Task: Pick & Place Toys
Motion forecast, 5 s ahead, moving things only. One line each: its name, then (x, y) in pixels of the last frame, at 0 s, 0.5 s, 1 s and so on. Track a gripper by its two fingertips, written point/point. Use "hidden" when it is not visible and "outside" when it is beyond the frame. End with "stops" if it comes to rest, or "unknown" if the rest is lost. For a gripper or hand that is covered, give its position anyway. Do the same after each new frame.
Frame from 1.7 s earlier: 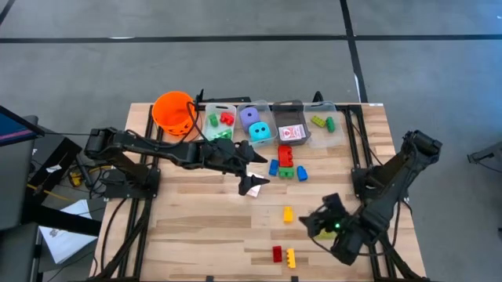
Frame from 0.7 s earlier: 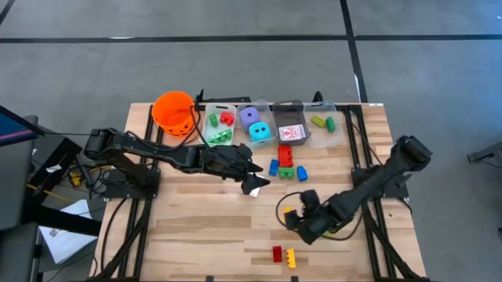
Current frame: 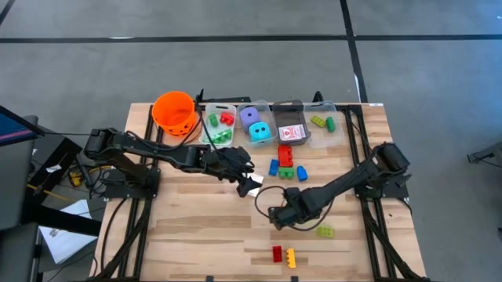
robot's right gripper: (280, 218)/(295, 216) (283, 216)/(298, 215) (282, 214)/(297, 213) (291, 214)/(306, 213) (283, 217)/(297, 215) (293, 219)/(293, 219) (294, 214)/(297, 211) (291, 205)/(305, 197) (290, 205)/(305, 197) (293, 201)/(297, 199) (294, 200)/(296, 199)

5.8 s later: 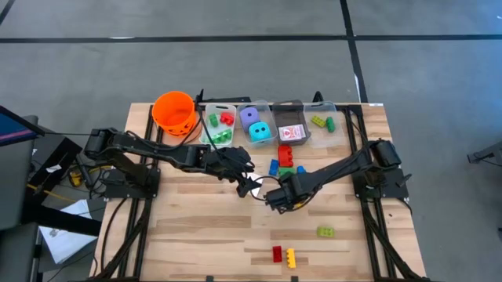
yellow toy block: (297, 203) (296, 205) hidden hidden hidden hidden (243, 113) (224, 120) (224, 139) stops
robot's left gripper: (253, 172)/(261, 185) (253, 172)/(261, 186) (253, 172)/(261, 185) (233, 153)/(237, 169) (208, 144)/(210, 162) (211, 129)/(220, 146) (206, 120)/(217, 133) (196, 113)/(205, 123) (199, 116)/(207, 125) (213, 132)/(221, 144) (242, 160)/(248, 175)
robot's right gripper: (292, 200)/(302, 194) (289, 206)/(300, 200) (291, 205)/(297, 201) (279, 185)/(286, 181) (262, 153)/(268, 150) (271, 123)/(276, 119) (236, 112)/(240, 108) (217, 117)/(221, 113) (212, 118)/(218, 112) (230, 138)/(239, 124) (275, 176)/(289, 169)

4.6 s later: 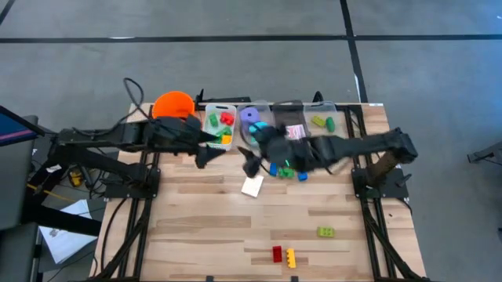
blue toy block: (302, 173) (302, 173) (302, 173) (302, 173) (302, 173) (301, 173) (299, 171) (298, 170) (299, 170) (296, 176) (286, 185)
robot's left gripper: (218, 138)/(226, 150) (247, 168)/(253, 182) (267, 175)/(271, 186) (258, 160)/(259, 175) (253, 150)/(254, 164) (253, 149)/(254, 165) (252, 151)/(254, 167) (252, 152)/(254, 167) (252, 152)/(254, 167) (252, 151)/(254, 166) (247, 157)/(244, 178)
robot's right gripper: (238, 144)/(250, 132) (285, 181)/(300, 175) (287, 183)/(300, 175) (297, 184)/(309, 178) (303, 180)/(315, 177) (297, 180)/(309, 177) (294, 181)/(306, 178) (292, 177)/(304, 175) (297, 175)/(302, 175) (296, 182)/(301, 181) (286, 198)/(288, 194)

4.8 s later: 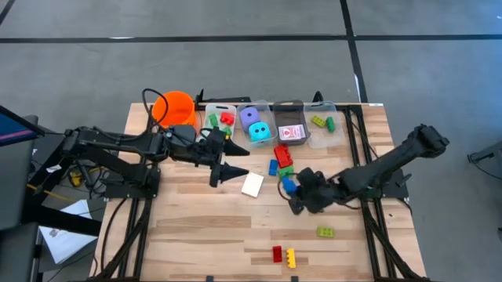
blue toy block: (289, 186) (282, 185) (274, 185) (270, 186) (269, 189) (268, 191) (268, 193) hidden (259, 166) stops
green toy block: (285, 172) (285, 172) (285, 172) (285, 172) (285, 172) (285, 172) (285, 172) (285, 172) hidden hidden (303, 174)
robot's left gripper: (250, 155)/(249, 172) (253, 155)/(248, 180) (264, 169)/(257, 195) (268, 167)/(263, 193) (267, 177)/(259, 203) (266, 185)/(259, 207) (274, 190)/(267, 210) (269, 189)/(263, 208) (266, 174)/(264, 189) (261, 177)/(260, 182) (254, 183)/(254, 183)
robot's right gripper: (288, 193)/(292, 189) (280, 195)/(282, 190) (271, 195)/(273, 191) (270, 196)/(271, 192) (269, 197)/(270, 193) (268, 198)/(269, 195) (269, 199)/(270, 197) (270, 198)/(270, 197) (268, 189)/(268, 188) (259, 174)/(261, 172) (246, 180)/(247, 179)

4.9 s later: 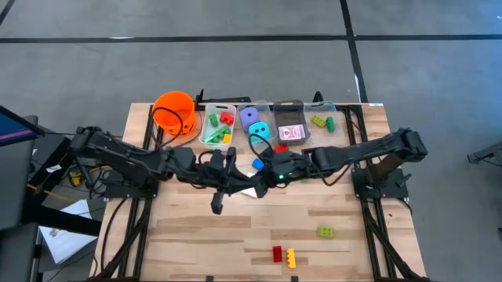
robot's left gripper: (258, 184)/(258, 185) (220, 166)/(220, 166) (228, 157)/(228, 160) (225, 145)/(225, 156) (216, 136)/(217, 147) (215, 138)/(216, 149) (215, 138)/(216, 149) (215, 139)/(216, 151) (212, 142)/(214, 154) (208, 140)/(209, 152) (208, 140)/(209, 151)
robot's right gripper: (244, 182)/(246, 180) (263, 178)/(265, 177) (283, 172)/(287, 168) (272, 189)/(278, 178) (262, 171)/(269, 159) (261, 167)/(267, 157) (255, 172)/(260, 161) (248, 163)/(249, 160) (246, 162)/(248, 159) (256, 175)/(260, 162) (255, 170)/(259, 156)

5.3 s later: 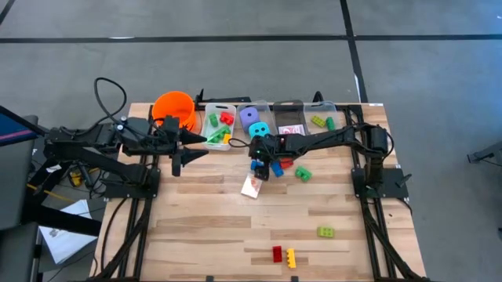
blue toy block: (257, 164) (258, 162) (256, 158) (243, 150) (229, 149) (225, 155) (226, 160) (228, 165) hidden hidden (166, 198)
robot's left gripper: (208, 140)/(209, 151) (208, 140)/(209, 151) (208, 140)/(209, 151) (208, 140)/(209, 151) (205, 138)/(209, 143) (210, 144)/(214, 145) (221, 156)/(226, 158) (223, 151)/(227, 152) (225, 151)/(226, 152) (220, 164)/(220, 167) (178, 161)/(176, 174)
robot's right gripper: (255, 168)/(259, 155) (258, 168)/(261, 158) (258, 166)/(260, 161) (242, 156)/(245, 150) (228, 151)/(231, 143) (226, 158)/(229, 149) (226, 157)/(229, 148) (226, 159)/(228, 149) (225, 157)/(227, 151) (237, 153)/(239, 147) (240, 152)/(243, 145)

